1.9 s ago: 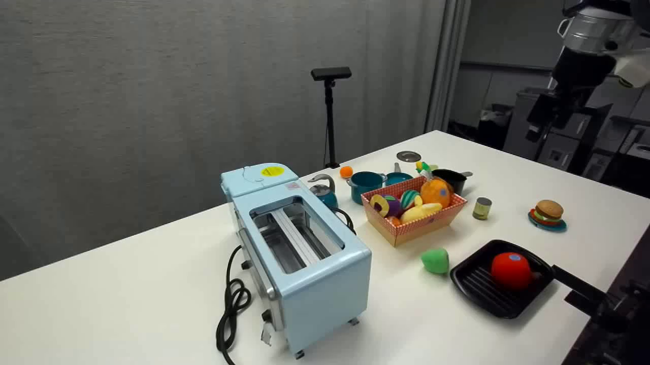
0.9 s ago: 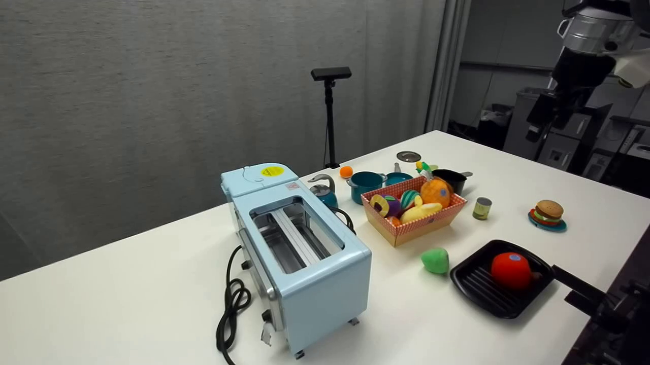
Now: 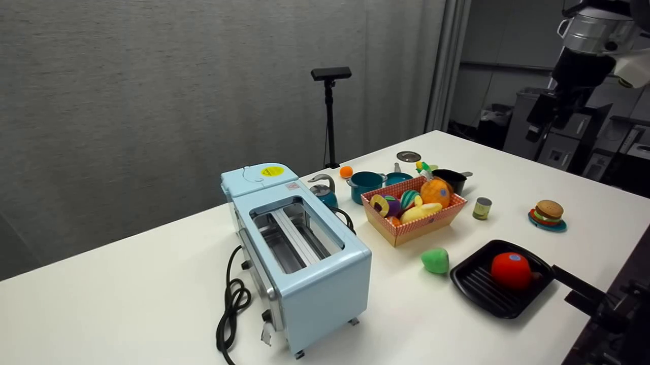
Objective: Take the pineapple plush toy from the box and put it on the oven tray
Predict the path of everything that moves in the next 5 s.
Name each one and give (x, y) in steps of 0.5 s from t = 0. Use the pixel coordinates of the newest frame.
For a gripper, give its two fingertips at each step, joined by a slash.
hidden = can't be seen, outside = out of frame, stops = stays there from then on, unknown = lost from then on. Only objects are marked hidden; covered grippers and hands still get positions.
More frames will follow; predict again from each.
gripper: (556, 127)/(532, 140) (556, 127)/(532, 140) (555, 126)/(530, 138) (552, 125)/(528, 138) (554, 127)/(529, 140) (554, 139)/(531, 150) (541, 137)/(520, 147) (514, 136)/(494, 146) (489, 141)/(470, 152) (472, 141)/(453, 151) (455, 139)/(437, 150)

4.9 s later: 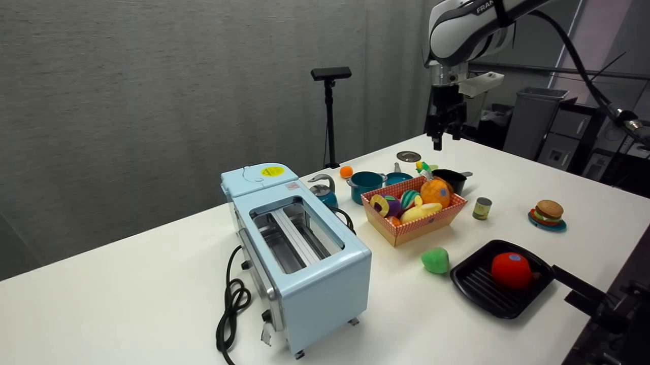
gripper: (457, 139)/(440, 150) (444, 140)/(429, 152) (446, 140)/(430, 152) (447, 142)/(432, 155) (439, 152)/(428, 168) (426, 154)/(422, 172) (418, 147)/(420, 166) (418, 155)/(421, 173) (422, 161)/(424, 179) (429, 165)/(430, 182) (438, 172)/(438, 188)

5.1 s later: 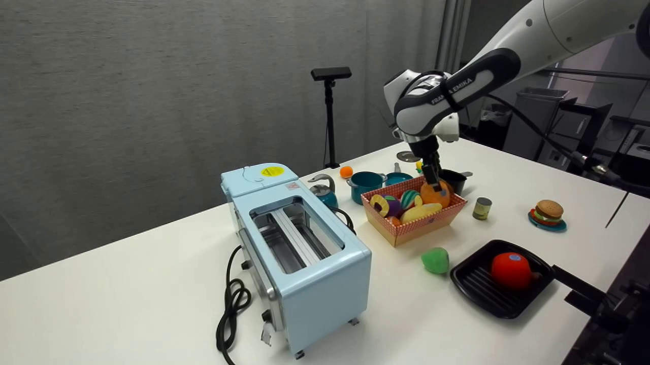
pineapple plush toy: (435, 196) (435, 196) (435, 196) (435, 196) (436, 196) (434, 194) (432, 190) (432, 184) (439, 182) (452, 187) (466, 194)
gripper: (440, 173)/(439, 189) (439, 174)/(438, 190) (429, 171)/(429, 187) (427, 177)/(426, 193) (430, 183)/(429, 195) (430, 186)/(430, 190) (425, 182)/(425, 184) (429, 173)/(428, 175) (430, 167)/(430, 170) (440, 174)/(441, 178) (462, 180)/(463, 184)

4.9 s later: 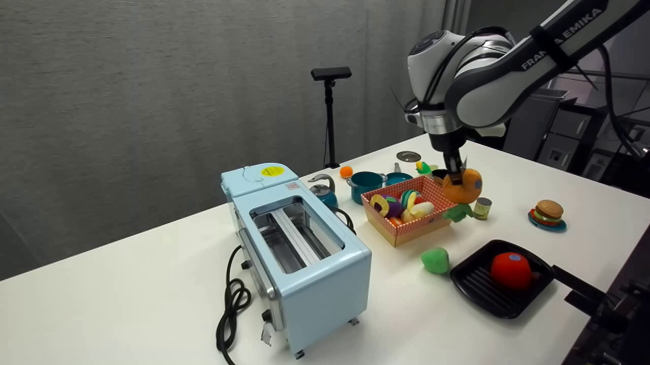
pineapple plush toy: (461, 192) (481, 199) (498, 209) (509, 220) (513, 227) (509, 229) (481, 236) (453, 241) stops
gripper: (456, 178)/(457, 182) (476, 185)/(477, 188) (490, 194)/(492, 198) (500, 208)/(503, 212) (503, 216)/(507, 221) (498, 210)/(510, 226) (490, 199)/(513, 231) (488, 198)/(512, 231) (492, 202)/(517, 235) (508, 210)/(538, 241) (507, 210)/(537, 241)

